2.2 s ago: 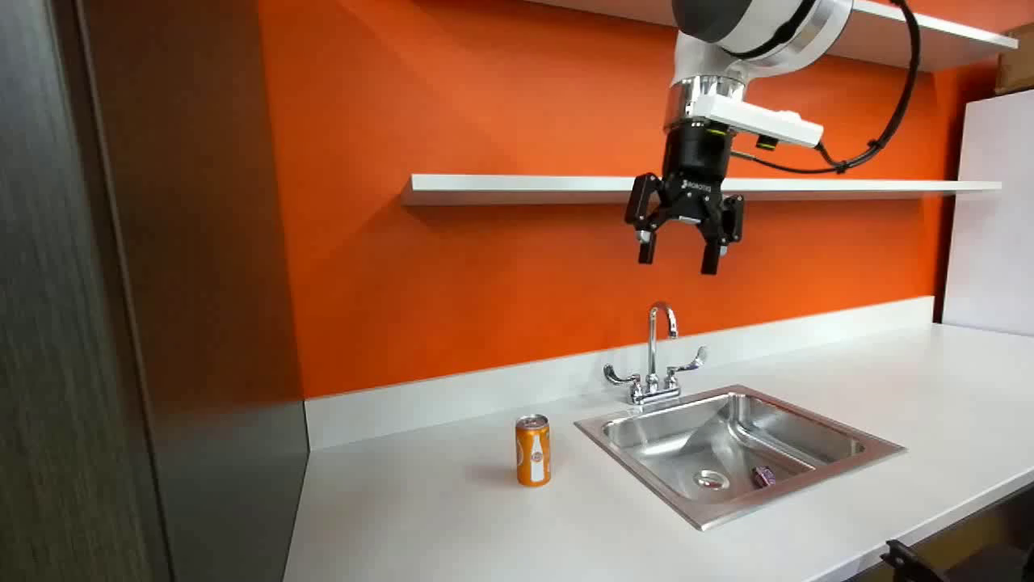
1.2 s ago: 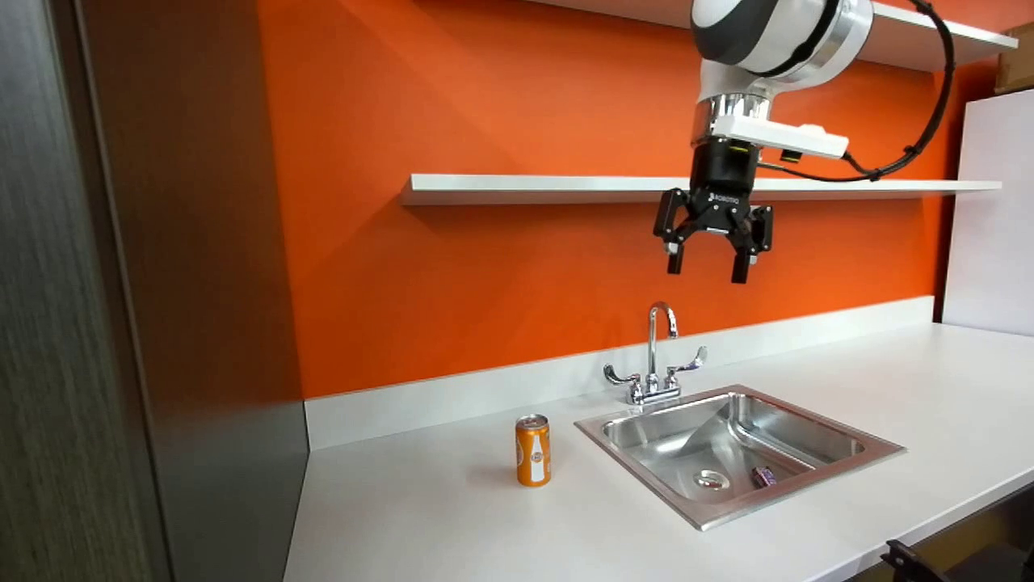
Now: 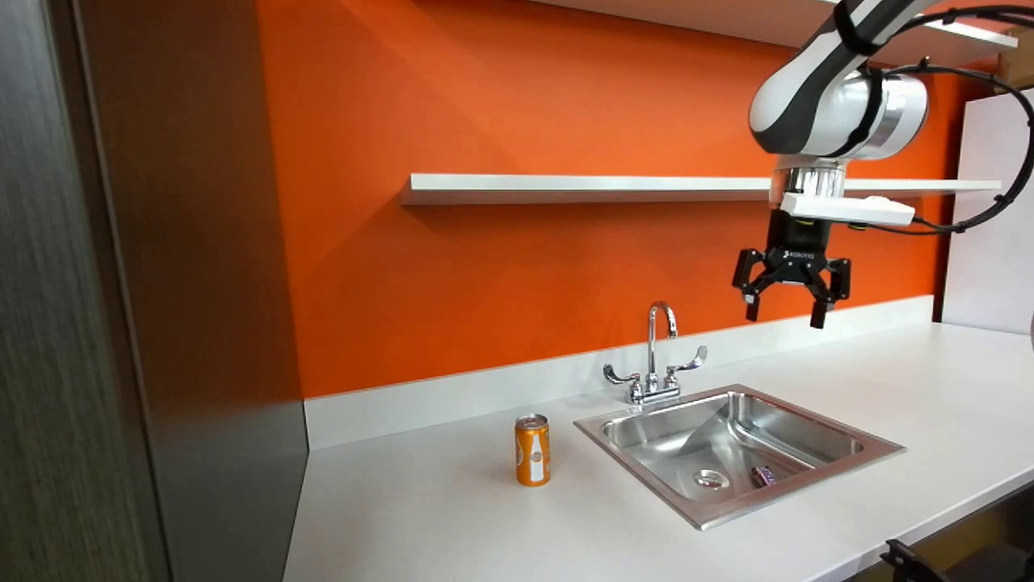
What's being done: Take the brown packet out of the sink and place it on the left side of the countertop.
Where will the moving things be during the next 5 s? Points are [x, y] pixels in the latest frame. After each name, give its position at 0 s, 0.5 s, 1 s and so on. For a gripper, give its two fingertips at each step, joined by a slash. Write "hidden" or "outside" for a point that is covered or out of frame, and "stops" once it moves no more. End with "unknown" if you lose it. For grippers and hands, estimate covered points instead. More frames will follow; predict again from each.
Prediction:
gripper: [813, 327]/[755, 322] [820, 355]/[764, 351] [819, 376]/[765, 374] [808, 393]/[758, 392] [796, 411]/[747, 412] [798, 428]/[750, 429] [802, 441]/[753, 442] [802, 442]/[754, 443] [803, 445]/[755, 447] [802, 453]/[755, 456] [798, 461]/[752, 464]

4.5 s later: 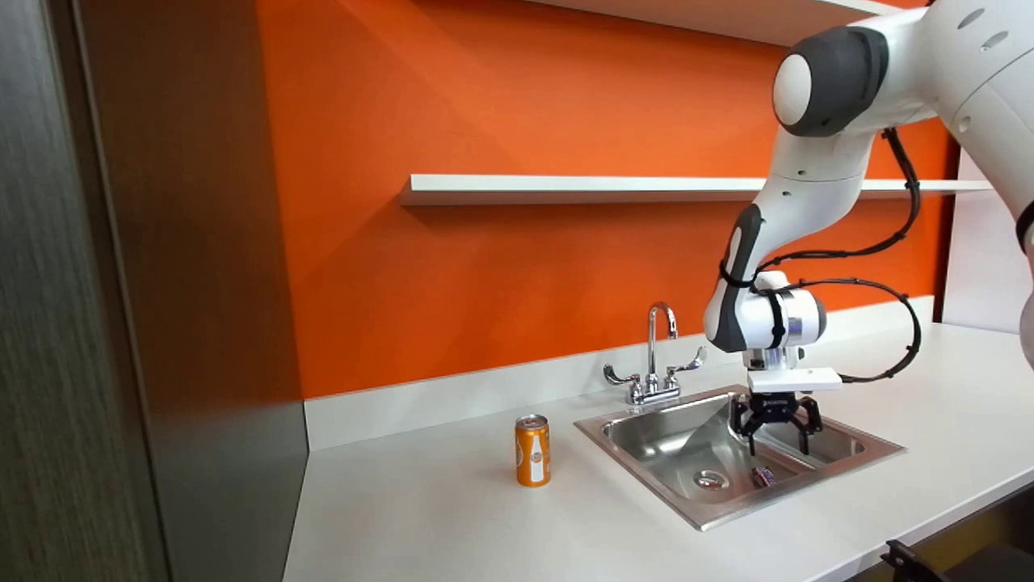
brown Snickers packet: [775, 487] [775, 487] [775, 487] [775, 487] [775, 487] [775, 487] [775, 487] [777, 487] [779, 484] [774, 472] [766, 448]
gripper: [802, 453]/[755, 455] [799, 460]/[752, 463] [798, 470]/[752, 474] [801, 476]/[754, 480] [803, 478]/[756, 482] [804, 480]/[757, 484] [802, 483]/[758, 486] [789, 489]/[773, 490] [786, 489]/[776, 490] [778, 472]/[769, 473] [771, 446]/[761, 446]

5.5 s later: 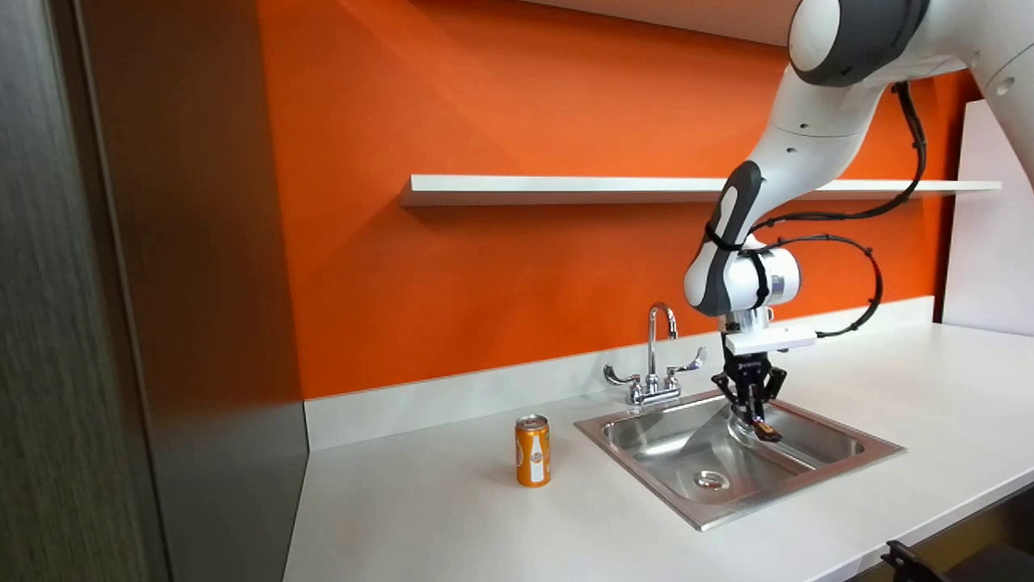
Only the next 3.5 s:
brown Snickers packet: [755, 425] [719, 420] [667, 435] [644, 454] [620, 473] [620, 481] stops
gripper: [760, 421]/[750, 423] [723, 416]/[716, 420] [672, 430]/[666, 436] [637, 447]/[634, 454] [619, 467]/[617, 475] [619, 471]/[615, 485] [628, 445]/[616, 476] [663, 425]/[636, 447]

